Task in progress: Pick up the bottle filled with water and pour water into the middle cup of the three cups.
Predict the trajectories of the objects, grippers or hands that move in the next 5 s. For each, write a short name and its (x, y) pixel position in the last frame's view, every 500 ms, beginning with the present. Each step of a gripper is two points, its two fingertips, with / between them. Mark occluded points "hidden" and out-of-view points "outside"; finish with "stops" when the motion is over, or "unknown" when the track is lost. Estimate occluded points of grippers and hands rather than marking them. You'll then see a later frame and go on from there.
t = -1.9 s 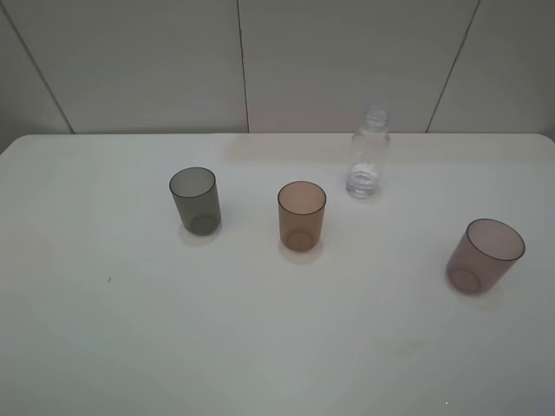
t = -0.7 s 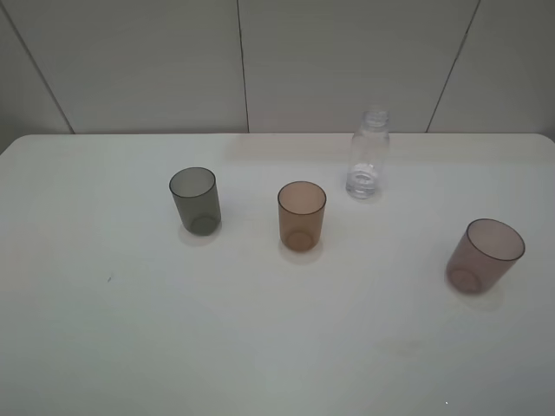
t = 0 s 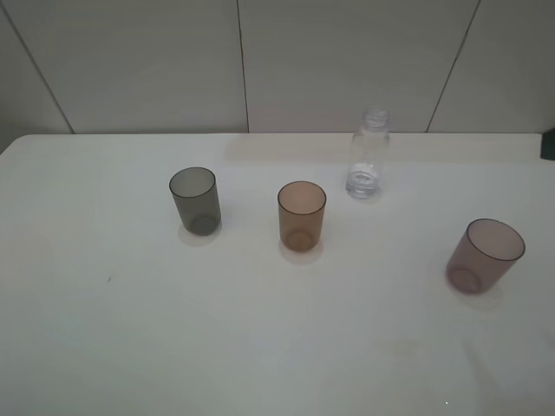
clear plastic bottle: (368, 154) (368, 154) (368, 154) (368, 154) (368, 154) (368, 154) (368, 154) (368, 154) (368, 155) (368, 153) (368, 140)
black robot gripper: (541, 154)/(546, 135) (426, 148)/(439, 129) (354, 152)/(372, 138) (351, 164)/(374, 156) (348, 163)/(380, 158) (341, 157)/(381, 153) (342, 153)/(387, 151) (345, 153)/(390, 151) (346, 153)/(387, 152) (347, 152)/(385, 150) (346, 145)/(384, 139)

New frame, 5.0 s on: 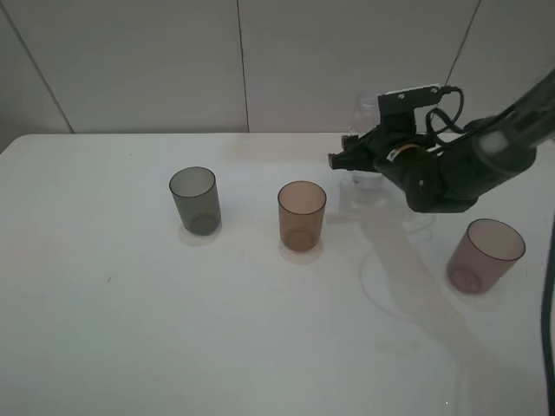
clear plastic bottle: (368, 140) (360, 120) (364, 141) (366, 154) (361, 156) (363, 161) (364, 163) (368, 165) (367, 159) (365, 156) (362, 150)
black robot gripper: (346, 145)/(384, 139) (339, 132)/(375, 113) (342, 159)/(377, 132) (347, 172)/(375, 139) (348, 176)/(367, 136) (356, 186)/(364, 138) (359, 190)/(365, 140) (367, 193)/(366, 140) (368, 186)/(363, 134) (369, 185)/(357, 132) (368, 179)/(353, 127)

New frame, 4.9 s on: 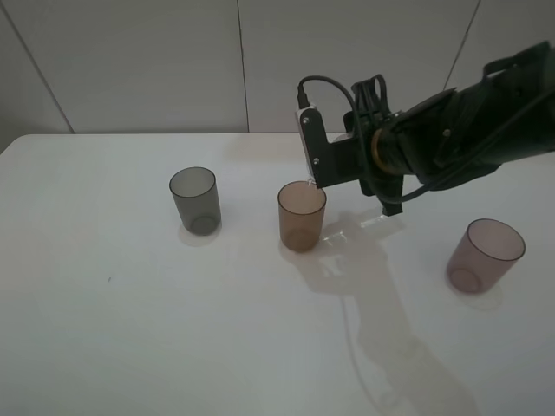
clear plastic bottle: (362, 150) (360, 149) (360, 149) (359, 144) (358, 140) (356, 137) (354, 134) (348, 133) (344, 134) (346, 134) (348, 113)
black robot gripper: (368, 179)/(354, 127) (369, 176)/(350, 127) (370, 175)/(348, 127) (370, 170)/(347, 123) (370, 165)/(344, 120) (369, 161)/(341, 117) (368, 157)/(338, 115) (363, 155)/(331, 116) (360, 156)/(325, 118) (361, 156)/(327, 118) (342, 141)/(352, 94)

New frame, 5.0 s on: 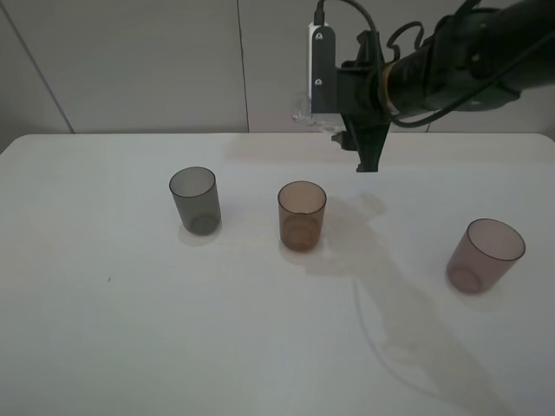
clear plastic bottle: (349, 111) (365, 86) (372, 118) (376, 140) (376, 148) (376, 156) stops
black robot gripper: (341, 140)/(354, 92) (341, 99)/(382, 83) (348, 125)/(389, 116) (351, 139)/(393, 135) (349, 139)/(394, 136) (346, 138)/(395, 136) (369, 128)/(414, 125) (405, 114)/(442, 107) (439, 101)/(468, 90) outside outside

